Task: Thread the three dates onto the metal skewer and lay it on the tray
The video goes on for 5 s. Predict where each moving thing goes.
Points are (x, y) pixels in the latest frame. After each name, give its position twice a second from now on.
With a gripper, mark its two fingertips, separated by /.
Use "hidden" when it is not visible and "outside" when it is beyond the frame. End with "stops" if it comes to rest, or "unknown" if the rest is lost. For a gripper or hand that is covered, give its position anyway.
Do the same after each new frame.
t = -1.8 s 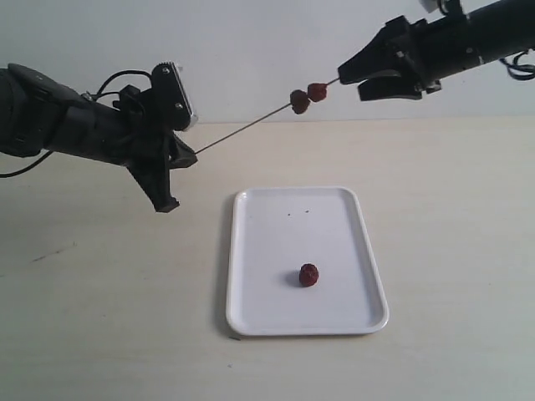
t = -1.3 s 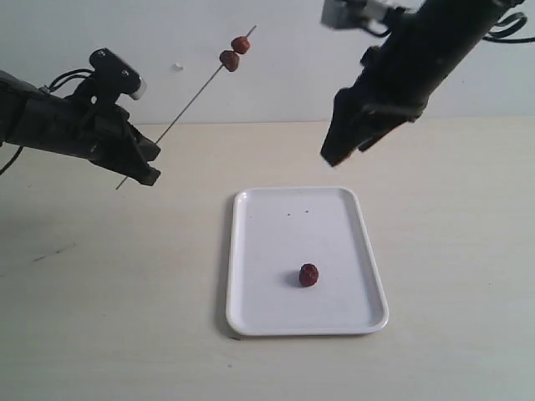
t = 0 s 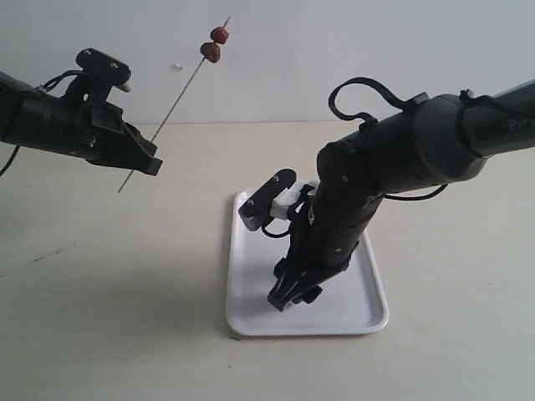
thin metal skewer: (175, 104) (175, 104) (175, 104) (212, 124) (238, 141) (249, 152) (252, 153) (251, 152) (249, 149) stops
dark red date: (211, 52) (211, 52) (211, 52) (256, 89) (289, 117) (303, 132) (306, 132) (306, 128) (303, 127) stops
dark red date: (219, 35) (219, 35) (219, 35) (270, 76) (306, 107) (322, 123) (325, 122) (324, 119) stops
dark red date: hidden hidden hidden hidden (374, 120) (369, 108) (364, 112) (361, 114) (367, 97) (372, 99) (370, 102)
robot's left gripper: (151, 150)/(152, 151) (151, 150)/(152, 151) (151, 150)/(153, 151) (172, 169)/(172, 170) (187, 181)/(188, 182) (193, 185)/(193, 187) (193, 184)/(193, 185) (194, 184)/(195, 185) (191, 180)/(192, 182) stops
robot's right gripper: (289, 300)/(318, 267) (287, 297)/(315, 268) (298, 294)/(313, 280) (342, 158)/(359, 154) (362, 108)/(375, 114) (353, 101)/(364, 110) (357, 115)/(369, 122) (344, 108)/(354, 116) (358, 89)/(368, 98) (360, 88)/(370, 97) (355, 99)/(364, 108)

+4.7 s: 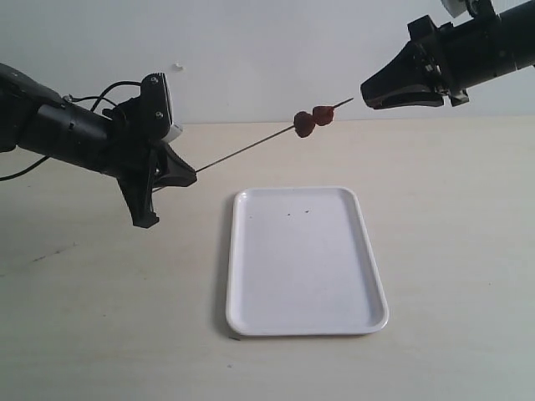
thin metal skewer: (251, 146) (251, 146) (249, 145) (249, 144) (250, 145) (252, 146) (253, 146) (253, 144) (260, 143) (267, 141) (260, 138)
dark red date: (304, 124) (304, 124) (302, 122) (302, 120) (304, 121) (305, 123) (307, 122) (306, 118) (306, 119) (306, 122) (297, 114)
dark red date: (323, 115) (323, 115) (320, 114) (320, 110) (322, 112) (324, 114) (325, 113) (321, 109) (321, 111) (321, 114) (313, 106)
dark red date: (374, 100) (368, 104) (360, 101) (360, 96) (360, 94) (361, 97) (359, 98) (343, 102) (336, 106) (336, 108) (326, 98)
robot's left gripper: (192, 179)/(193, 181) (192, 179)/(193, 181) (192, 179)/(193, 180) (193, 178)/(193, 180) (193, 178)/(193, 180) (193, 178)/(193, 180) (196, 179)/(196, 181) (199, 178)/(200, 180) (216, 180)/(217, 182) (216, 177)/(216, 179) (211, 173)/(212, 175)
robot's right gripper: (359, 94)/(368, 104) (353, 99)/(363, 108) (344, 96)/(354, 106) (344, 91)/(353, 100) (344, 88)/(353, 97) (345, 93)/(355, 101) (346, 94)/(356, 102) (320, 100)/(330, 108) (321, 103)/(331, 110) (312, 98)/(334, 114) (325, 94)/(351, 104)

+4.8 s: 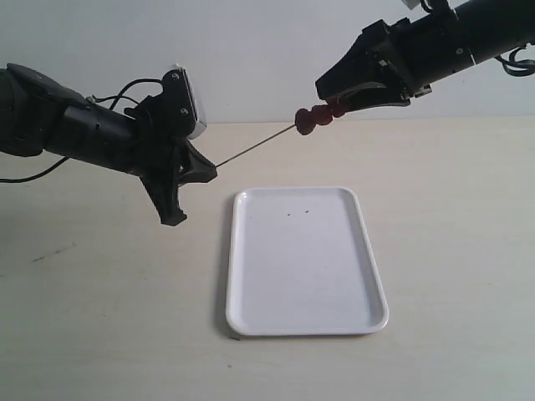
thin metal skewer: (266, 140) (250, 134) (248, 144) (281, 196) (285, 239) (289, 248) (298, 259) (304, 267) (307, 267) stops
dark red date: (305, 121) (286, 104) (279, 103) (300, 145) (285, 187) (288, 200) (296, 212) (300, 220) stops
dark red date: (322, 114) (300, 94) (290, 90) (308, 131) (289, 173) (291, 187) (300, 201) (303, 211) stops
dark red date: (337, 108) (311, 84) (296, 78) (309, 121) (286, 165) (288, 179) (298, 192) (302, 200) stops
robot's left gripper: (212, 174)/(213, 176) (208, 171)/(209, 173) (217, 190)/(218, 191) (288, 232)/(290, 231) (291, 268)/(293, 267) (295, 296)/(300, 294) (287, 299)/(319, 287) (266, 220)/(284, 217) (32, 132)/(33, 132) outside outside
robot's right gripper: (315, 92)/(339, 106) (334, 88)/(361, 94) (373, 87)/(374, 87) (372, 59)/(373, 59) (345, 64)/(345, 64) (337, 63)/(338, 63) (336, 63)/(336, 63) (329, 61)/(329, 61) (405, 6)/(406, 5) outside outside

